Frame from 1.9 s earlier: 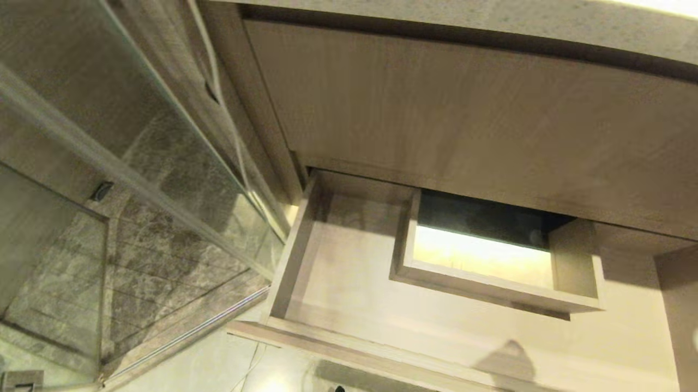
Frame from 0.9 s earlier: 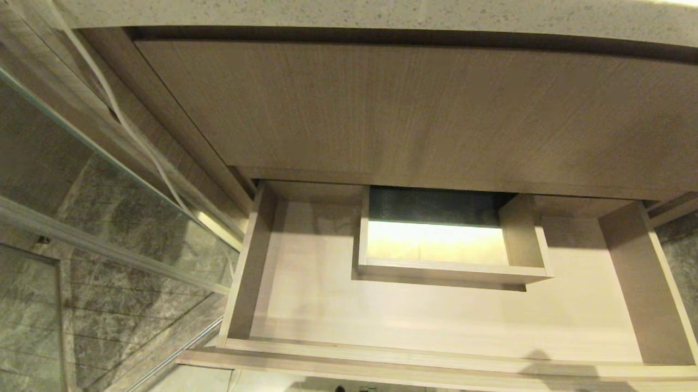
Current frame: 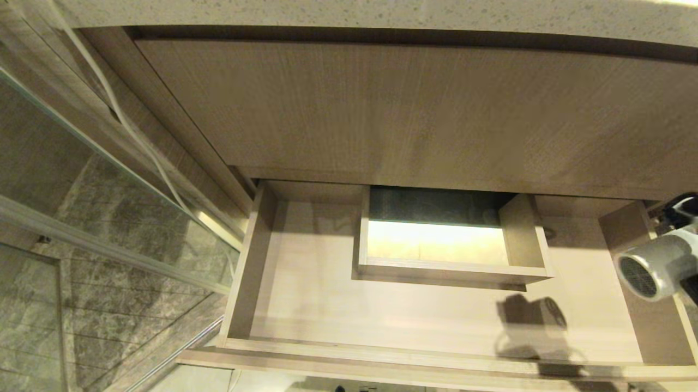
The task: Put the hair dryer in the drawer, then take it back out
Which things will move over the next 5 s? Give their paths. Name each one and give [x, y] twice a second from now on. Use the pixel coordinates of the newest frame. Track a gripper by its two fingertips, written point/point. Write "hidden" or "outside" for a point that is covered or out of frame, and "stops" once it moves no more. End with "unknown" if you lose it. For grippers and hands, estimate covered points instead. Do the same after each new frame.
white hair dryer: [678, 274] [654, 289] [645, 292] [633, 298] [624, 305] [611, 305] [605, 304] [599, 300] [598, 292] [592, 293] [589, 292]
robot's right gripper: [686, 297]/outside [647, 295]/[668, 288] [629, 286]/[648, 281] [616, 289]/[634, 284] [609, 300]/[625, 295] [594, 300]/[609, 296] [585, 304]/[599, 300] [582, 302]/[597, 298] [587, 286]/[601, 281] [581, 292]/[611, 282] [587, 273]/[622, 261]

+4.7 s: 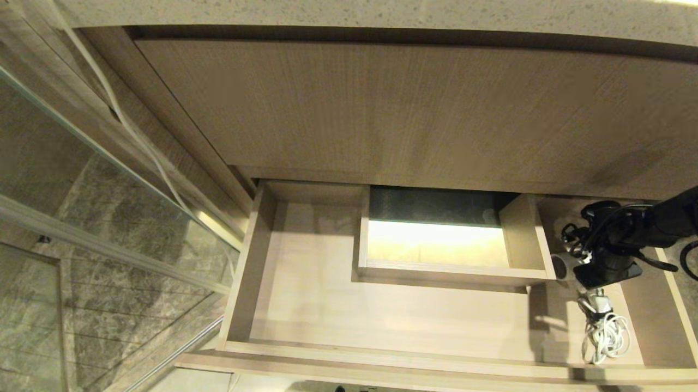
robot's right gripper: [580, 290]/[615, 279] [599, 261]/[625, 251] [685, 262]/[687, 261] outside outside outside outside outside outside outside outside

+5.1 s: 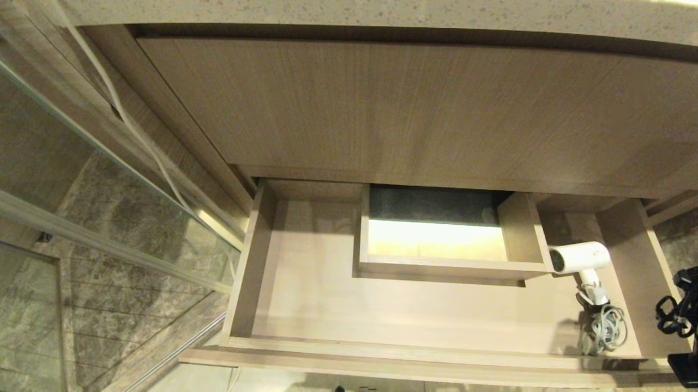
wooden drawer: [457, 285] [454, 268] [449, 251] [446, 234] [445, 215] [445, 206] stops
white hair dryer: [587, 285] [582, 267] [577, 245] [571, 226] [567, 200] hidden hidden hidden hidden hidden hidden
robot's right gripper: outside [696, 380]/[697, 380] [677, 337]/[678, 336] [656, 291]/[657, 291] [650, 234]/[651, 233] [664, 248]/[666, 247] [681, 249]/[682, 248] outside outside outside [590, 261]/[590, 219]

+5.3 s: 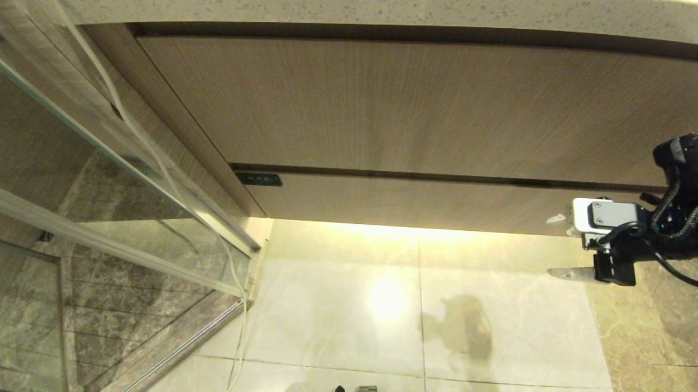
robot's right gripper: [547, 270]/[544, 222] [524, 284]/[521, 233] [493, 257]/[497, 210] [478, 245]/[482, 198] [479, 243]/[482, 194] [480, 239]/[482, 190] [479, 235]/[481, 186] [473, 228]/[477, 181] [471, 223]/[476, 177] [472, 228]/[476, 182] [478, 232]/[481, 184]

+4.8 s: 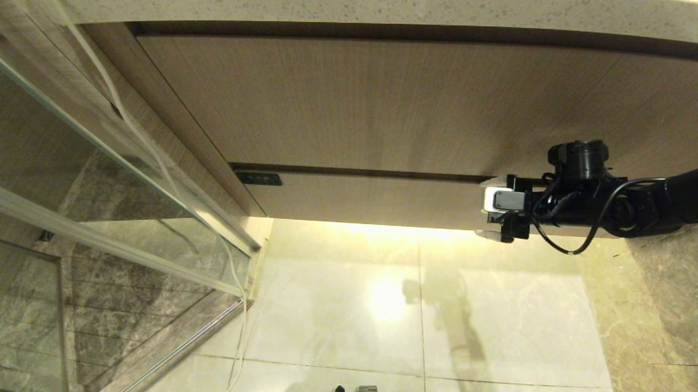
robot's right gripper: [474, 231]/[477, 184] [481, 230]/[484, 181] [478, 226]/[482, 179] [474, 224]/[479, 177] [473, 222]/[479, 177] [475, 236]/[478, 191] [480, 252]/[480, 206] [484, 241]/[486, 193] [480, 227]/[485, 179] [478, 224]/[484, 177] [474, 224]/[480, 178]

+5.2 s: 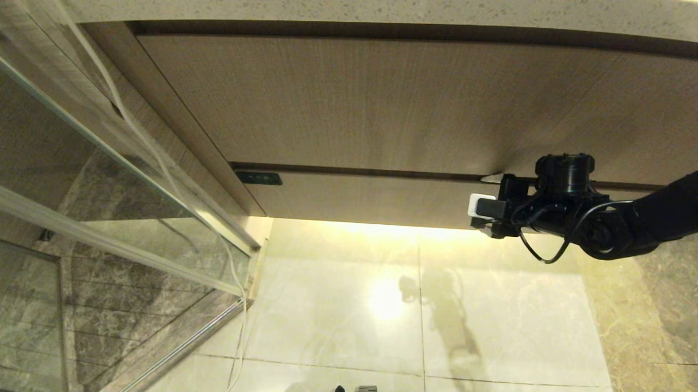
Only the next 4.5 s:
robot's right gripper: [473, 222]/[480, 177] [469, 220]/[477, 176] [471, 242]/[475, 197] [474, 246]/[477, 201] [483, 262]/[483, 215] [490, 263]/[489, 215] [530, 262]/[533, 207] [584, 279]/[592, 216] [596, 293]/[606, 228] [585, 300]/[593, 234]

